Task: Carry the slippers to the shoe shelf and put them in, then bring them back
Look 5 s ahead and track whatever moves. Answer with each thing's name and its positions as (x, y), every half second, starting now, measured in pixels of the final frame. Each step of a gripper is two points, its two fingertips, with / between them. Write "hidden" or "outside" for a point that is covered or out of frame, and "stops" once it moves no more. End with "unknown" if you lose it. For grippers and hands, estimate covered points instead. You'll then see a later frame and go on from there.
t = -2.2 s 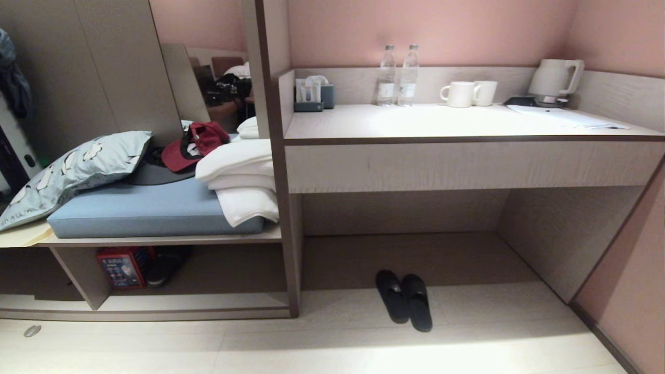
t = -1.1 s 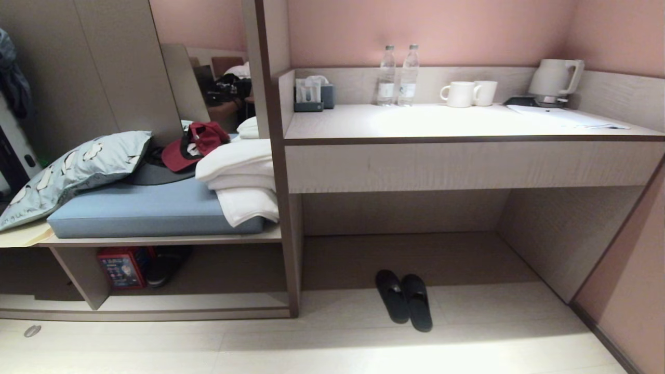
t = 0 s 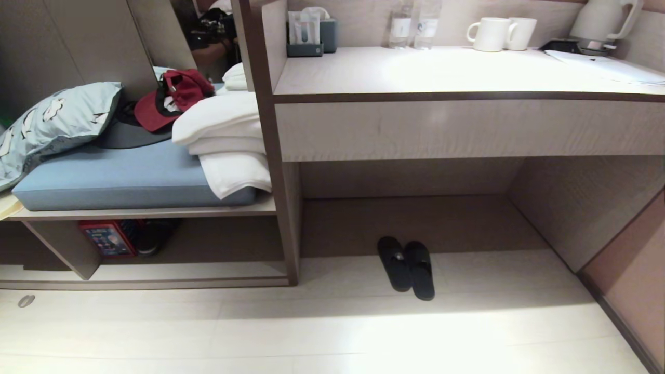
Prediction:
dark grey slipper: (394, 263) (396, 246) (399, 229) (403, 212) (407, 194) (413, 176) (420, 156) (429, 135) (443, 111) (462, 84) (485, 56)
dark grey slipper: (420, 270) (423, 253) (426, 236) (431, 219) (437, 203) (446, 185) (456, 166) (469, 146) (485, 125) (509, 100) (537, 72)

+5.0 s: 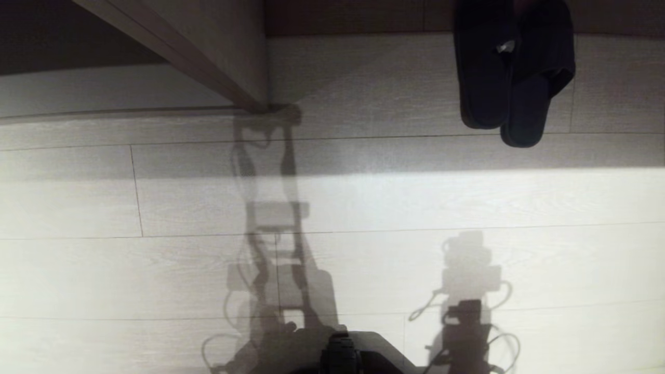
dark grey slipper: (485, 56) (500, 40) stops
dark grey slipper: (537, 72) (555, 57) stops
robot's right gripper: outside outside outside outside outside outside outside (587, 253)/(588, 252) (565, 217)/(567, 216) (573, 184)/(578, 184) (553, 167)/(595, 166)

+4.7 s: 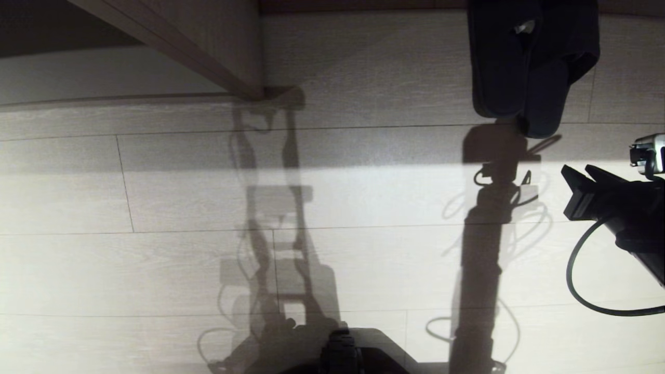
robot's right gripper: (567, 175)/(589, 174) (546, 161)/(594, 161) (540, 134)/(598, 137) (536, 107)/(596, 117) (529, 104)/(587, 117) (522, 94)/(579, 106) (518, 77)/(574, 90) (514, 66)/(569, 79) (514, 56)/(570, 69) (517, 42)/(572, 56) (524, 46)/(562, 56)

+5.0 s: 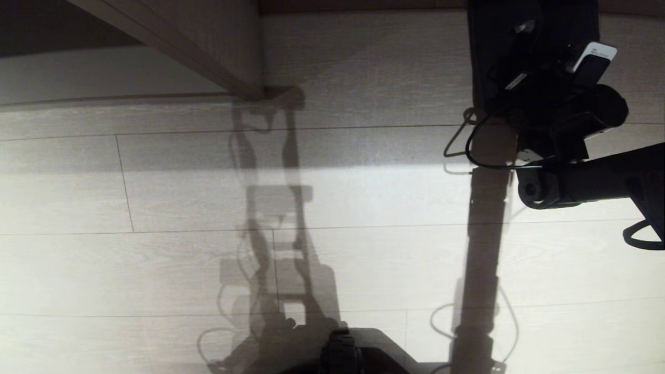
dark grey slipper: (501, 38) (512, 33) (522, 27) (546, 18) (569, 44) (601, 101) (626, 139) (628, 194) (615, 263) (601, 333) (582, 364)
dark grey slipper: (556, 56) (572, 50) (588, 44) (623, 33) (647, 44) (657, 55) hidden hidden hidden (657, 286) (646, 332)
robot's right gripper: (524, 46)/(562, 56) (546, 48)/(548, 48) (555, 46)/(557, 47) (592, 29)/(593, 29) (614, 52)/(616, 52) (654, 95)/(657, 95) outside outside outside outside outside

